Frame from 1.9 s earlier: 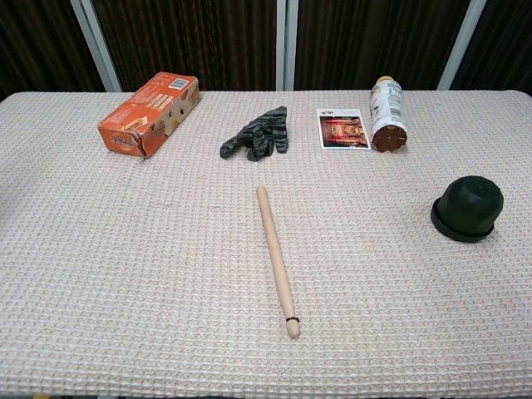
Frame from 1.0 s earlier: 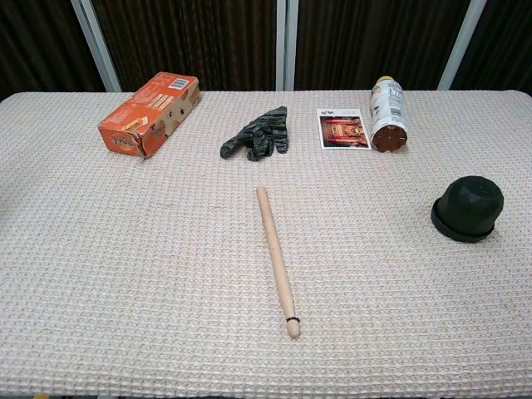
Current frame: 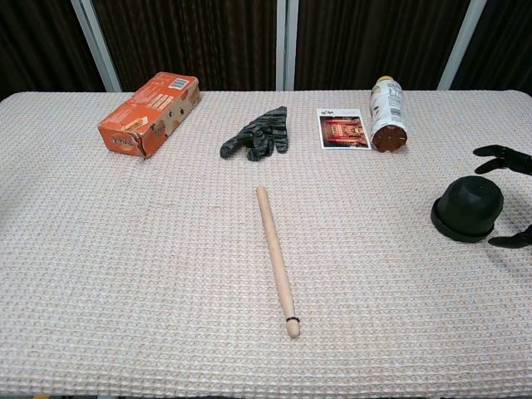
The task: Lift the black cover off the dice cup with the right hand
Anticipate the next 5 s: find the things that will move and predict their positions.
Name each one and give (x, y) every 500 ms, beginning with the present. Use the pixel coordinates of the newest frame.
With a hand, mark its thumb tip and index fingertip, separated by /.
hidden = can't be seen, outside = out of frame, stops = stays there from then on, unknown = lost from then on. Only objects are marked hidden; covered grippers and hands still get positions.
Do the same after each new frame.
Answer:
black dice cup cover: (470, 205) (470, 205) (470, 205) (469, 205) (469, 204) (473, 200) (487, 166) (516, 91) (530, 93) hidden (529, 140)
black dice cup base: (463, 218) (463, 218) (463, 218) (463, 217) (462, 217) (466, 212) (477, 178) (507, 103) (528, 102) hidden (525, 152)
right robot hand: (489, 241)/(475, 172) (478, 244)/(469, 177) (470, 243)/(464, 180) (465, 240)/(462, 180) (463, 239)/(462, 180) (469, 234)/(462, 178) (480, 203)/(469, 146) outside outside outside outside

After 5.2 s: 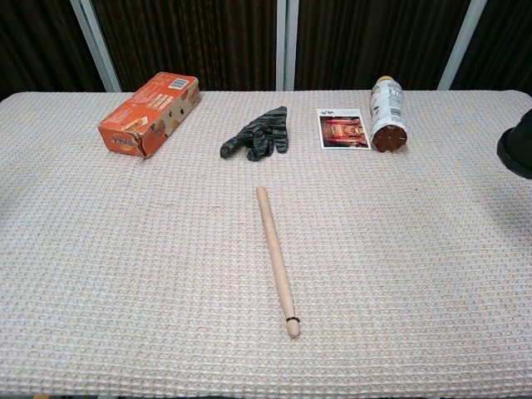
black dice cup cover: (529, 140) (416, 156) (466, 140) (439, 127) (371, 141) (336, 151) (324, 140) (343, 143) (412, 145) (425, 171) (438, 194)
black dice cup base: (525, 152) (410, 171) (458, 156) (433, 143) (367, 158) (333, 168) (322, 158) (340, 160) (407, 161) (420, 185) (433, 208)
right robot hand: outside (417, 193)/(400, 134) (465, 176)/(449, 120) (442, 165)/(423, 105) (377, 180)/(352, 119) (343, 189)/(320, 129) (332, 180)/(309, 117) (349, 182)/(326, 120) (414, 183)/(396, 124) (426, 206)/(409, 149) (440, 230)/(423, 173)

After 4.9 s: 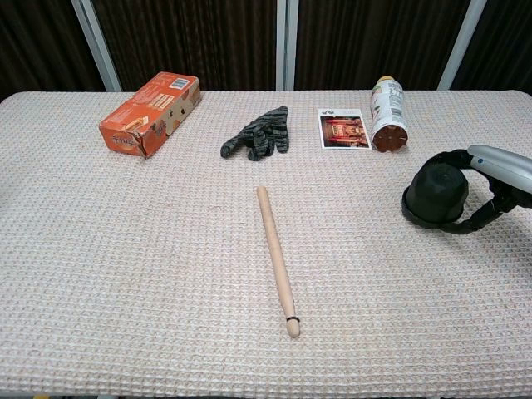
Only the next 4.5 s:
black dice cup cover: (437, 193) (439, 198) (438, 201) (436, 199) (435, 186) (491, 150) (521, 171) (516, 186) (514, 193) (514, 193)
right robot hand: (439, 226)/(421, 172) (445, 241)/(428, 175) (444, 232)/(427, 170) (441, 223)/(434, 170) (440, 211)/(436, 156) (492, 177)/(494, 119) outside outside outside outside

